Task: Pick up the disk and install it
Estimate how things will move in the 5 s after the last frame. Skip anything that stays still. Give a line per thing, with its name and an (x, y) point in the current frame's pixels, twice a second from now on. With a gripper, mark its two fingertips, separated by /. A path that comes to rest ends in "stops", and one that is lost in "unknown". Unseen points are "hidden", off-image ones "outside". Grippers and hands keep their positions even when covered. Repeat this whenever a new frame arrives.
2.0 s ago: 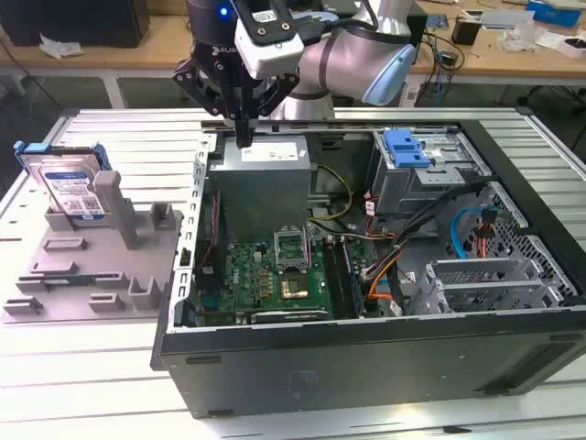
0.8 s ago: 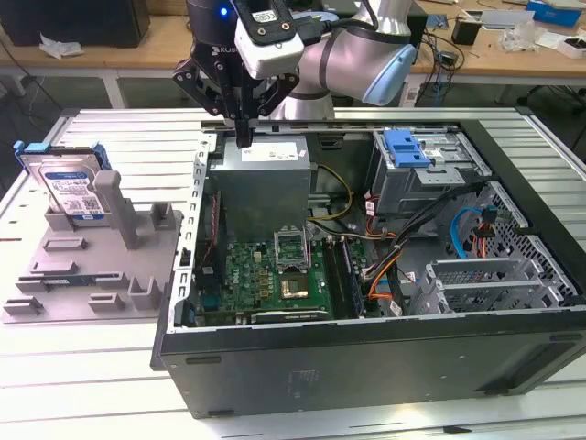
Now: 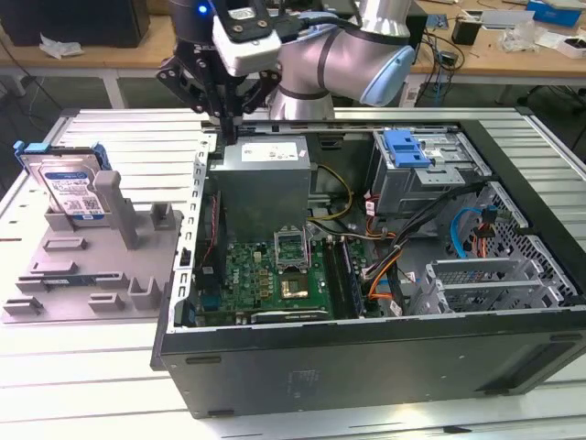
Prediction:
gripper: (231, 139)/(230, 139) (217, 133)/(217, 133) (200, 129)/(199, 129) (171, 123)/(170, 123) (154, 121)/(153, 121) (134, 118)/(134, 118) (114, 114)/(113, 114) (95, 111)/(95, 111) (78, 108)/(78, 108) (64, 106)/(64, 106) (58, 105)/(58, 105)

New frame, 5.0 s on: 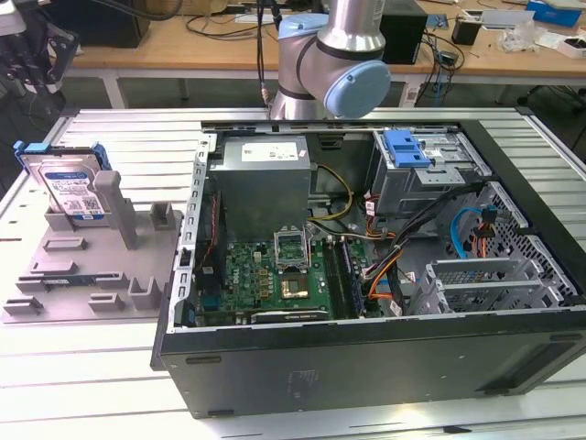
gripper: (58, 105)/(58, 105) (58, 105)/(58, 105) (58, 105)/(58, 105) (58, 105)/(57, 105) (57, 105)/(56, 105) (57, 105)/(54, 106) (65, 104)/(43, 108) (66, 103)/(39, 109) (65, 102)/(36, 111) stops

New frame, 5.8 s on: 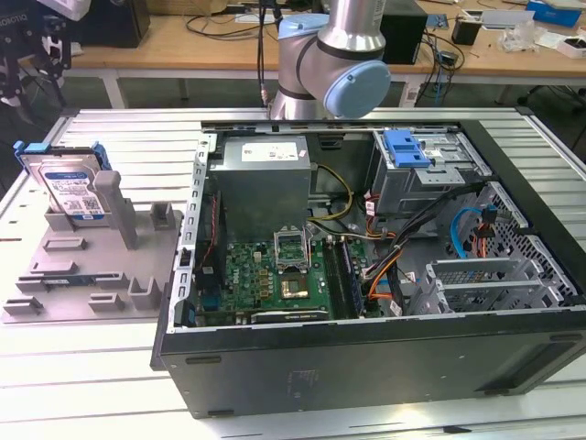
gripper: (59, 104)/(32, 117) (56, 106)/(31, 119) (54, 108)/(31, 121) (52, 109)/(31, 123) (52, 109)/(33, 123) (51, 110)/(37, 124) (45, 112)/(31, 126) stops

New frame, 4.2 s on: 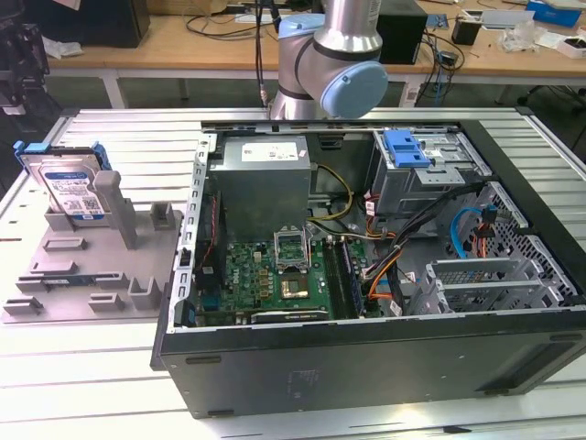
gripper: (46, 113)/(33, 127) (47, 112)/(35, 127) (43, 112)/(31, 128) (41, 112)/(29, 128) (43, 113)/(31, 128) (42, 113)/(31, 128) (40, 114)/(29, 130) (40, 116)/(30, 132) (40, 118)/(29, 134) (42, 121)/(30, 138) (43, 125)/(31, 141)

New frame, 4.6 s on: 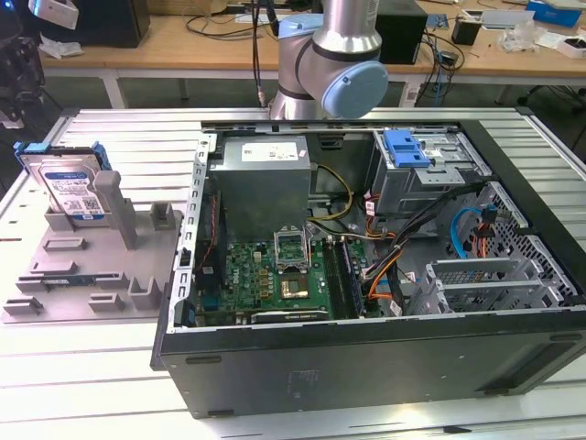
gripper: (42, 122)/(31, 138) (43, 125)/(31, 141) (42, 128)/(31, 144) (43, 131)/(32, 147) (45, 134)/(33, 150) (47, 138)/(35, 154) (49, 142)/(37, 158) (50, 145)/(39, 162) (52, 149)/(41, 165) stops

